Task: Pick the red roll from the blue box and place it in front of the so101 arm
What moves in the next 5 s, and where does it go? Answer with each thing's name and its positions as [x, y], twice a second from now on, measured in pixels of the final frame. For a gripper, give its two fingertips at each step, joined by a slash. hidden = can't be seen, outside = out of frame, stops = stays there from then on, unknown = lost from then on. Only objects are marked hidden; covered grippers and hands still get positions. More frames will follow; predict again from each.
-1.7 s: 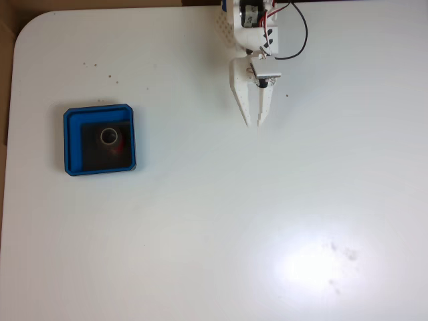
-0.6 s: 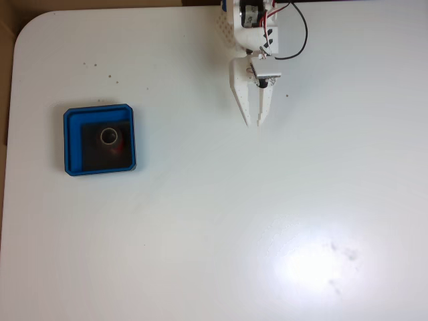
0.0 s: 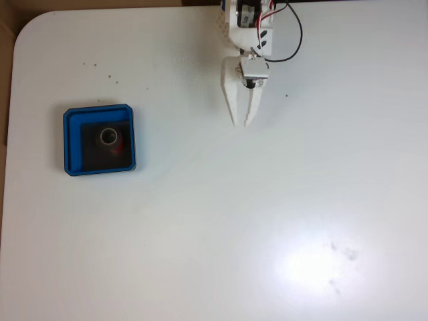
gripper: [236, 124]/[237, 124] [176, 106]/[176, 106] [145, 82]/[146, 82] [142, 81]/[142, 82] [119, 95]/[119, 95] [93, 119]/[93, 120] [95, 132]/[95, 133] [96, 144]/[96, 145] [101, 145]/[101, 146] [101, 146]/[105, 156] [111, 140]/[112, 151]

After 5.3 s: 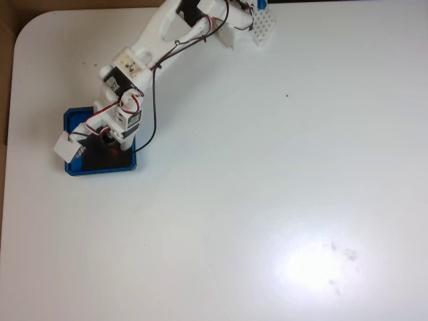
red tape roll: [110, 139] [110, 139] [110, 139] [110, 139] [107, 139] [100, 137] [83, 123] [115, 115] [195, 132] [229, 135] [242, 135]
gripper: [114, 140]/[114, 151] [113, 144]/[113, 155] [114, 145]/[114, 155] [114, 145]/[114, 149] [115, 144]/[115, 145] [105, 145]/[105, 146] [81, 133]/[81, 134] [114, 125]/[115, 125] [202, 144]/[203, 145] [233, 144]/[234, 145] [252, 141]/[253, 142]

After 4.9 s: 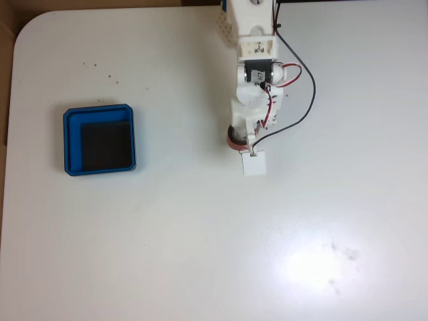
red tape roll: [240, 137] [251, 128] [246, 136] stops
gripper: [247, 143]/[248, 143] [258, 133]/[258, 133] [253, 142]/[254, 142] [253, 142]/[254, 143] [250, 143]/[253, 145] [250, 143]/[254, 146] [249, 147]/[257, 152] [245, 124]/[254, 125] [257, 114]/[266, 113] [258, 126]/[267, 124] [258, 125]/[262, 125]

